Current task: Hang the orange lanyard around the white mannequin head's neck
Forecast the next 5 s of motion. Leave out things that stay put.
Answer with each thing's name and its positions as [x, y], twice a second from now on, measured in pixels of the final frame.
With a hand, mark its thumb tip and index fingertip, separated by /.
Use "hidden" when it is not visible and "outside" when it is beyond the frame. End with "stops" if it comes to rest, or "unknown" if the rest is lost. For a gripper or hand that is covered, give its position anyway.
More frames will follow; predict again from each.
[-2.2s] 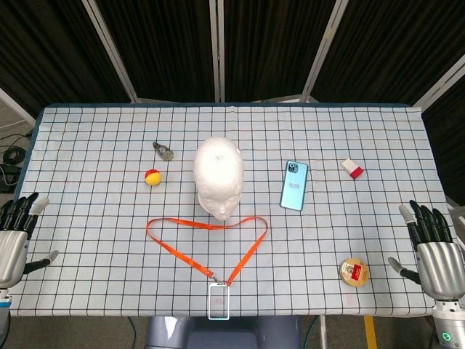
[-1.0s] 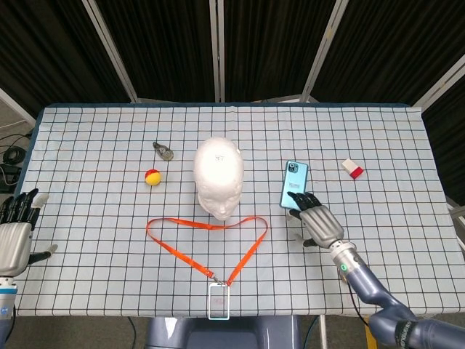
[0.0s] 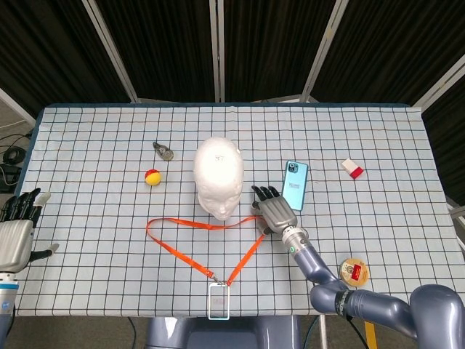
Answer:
orange lanyard with badge holder: [211, 262] [211, 262] [213, 262] [214, 262] [214, 262] [215, 264] [216, 266] [212, 254] [210, 232] [211, 204] [212, 185]
left robot hand: [58, 245]/[49, 193] [65, 246]/[59, 195] [94, 236]/[95, 199] [142, 221]/[148, 205] [161, 223]/[166, 213] [164, 225]/[167, 219] [163, 228]/[165, 223] [158, 213]/[159, 208] [153, 196]/[154, 191] [151, 175]/[152, 169] [151, 153]/[152, 148]
right robot hand: [259, 223]/[254, 214] [261, 225]/[258, 220] [265, 228]/[263, 223] [266, 230]/[264, 226] [266, 230]/[264, 225] [268, 230]/[266, 225] [271, 233]/[268, 229] [261, 224]/[259, 219] [253, 210]/[251, 205] [254, 186]/[253, 180] [265, 156]/[265, 150]

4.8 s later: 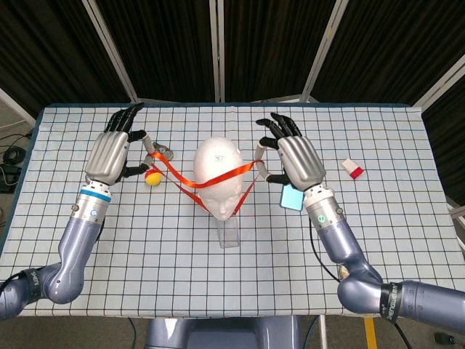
orange lanyard with badge holder: [211, 193] [215, 174] [217, 180] [211, 190] [206, 193] [206, 193] [206, 193] [206, 194] [206, 197] [210, 208] [214, 220]
left robot hand: [151, 158]/[153, 152] [150, 147]/[151, 142] [156, 157]/[151, 109] [139, 159]/[133, 108] [126, 172]/[124, 122] [82, 197]/[74, 144] [65, 232]/[58, 180] [59, 235]/[52, 184] [59, 234]/[51, 184] [61, 235]/[53, 184] [62, 236]/[54, 185]
right robot hand: [259, 164]/[258, 159] [275, 143]/[275, 138] [273, 145]/[273, 109] [288, 156]/[289, 105] [317, 180]/[314, 128] [316, 203]/[300, 178] [281, 239]/[258, 215] [254, 247]/[232, 227] [251, 256]/[229, 240] [256, 275]/[233, 262] [258, 293]/[234, 282]

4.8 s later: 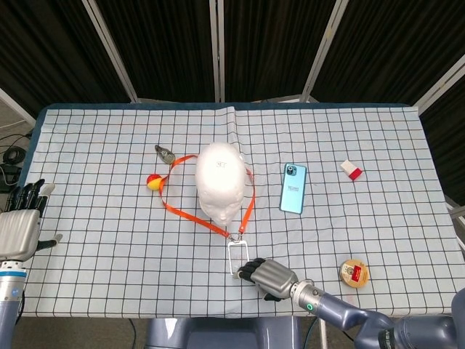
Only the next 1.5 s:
orange lanyard with badge holder: [212, 216] [216, 227] stops
right robot hand: [258, 286]/[235, 276] [259, 302]/[234, 292] [273, 290]/[243, 273] [339, 256]/[320, 223]

